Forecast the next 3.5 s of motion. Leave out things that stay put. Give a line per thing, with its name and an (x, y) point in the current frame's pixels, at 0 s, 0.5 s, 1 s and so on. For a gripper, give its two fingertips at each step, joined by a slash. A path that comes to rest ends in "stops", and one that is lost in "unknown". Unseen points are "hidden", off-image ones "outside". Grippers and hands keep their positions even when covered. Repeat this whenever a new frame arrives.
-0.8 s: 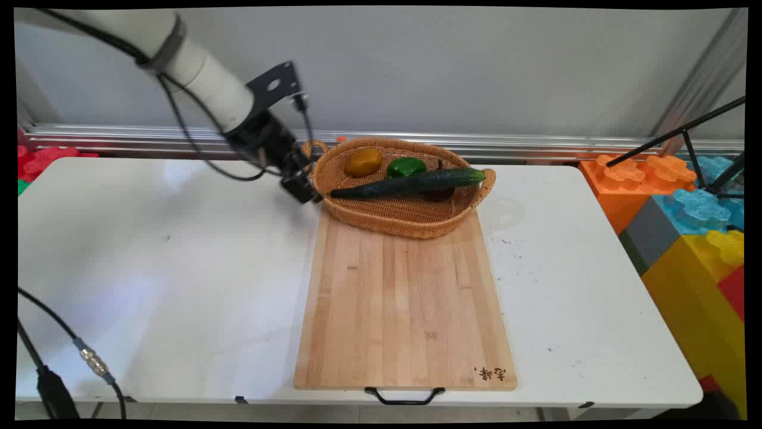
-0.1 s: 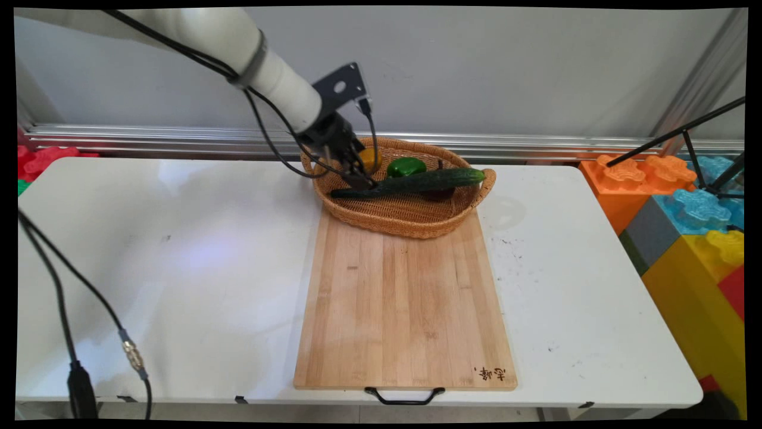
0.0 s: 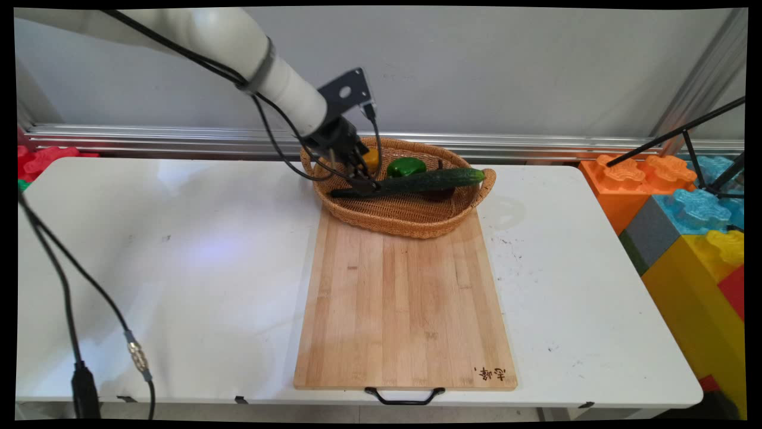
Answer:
green cucumber: (414, 182) (414, 182) (413, 181) (410, 173) (422, 170) (434, 185) (434, 260) (421, 306)
black robot gripper: (373, 193)/(379, 185) (385, 204)/(389, 182) (391, 205)/(394, 178) (388, 188)/(390, 169) (396, 189)/(398, 169) (407, 208)/(409, 186) (409, 282)/(409, 257) (398, 326)/(399, 301)

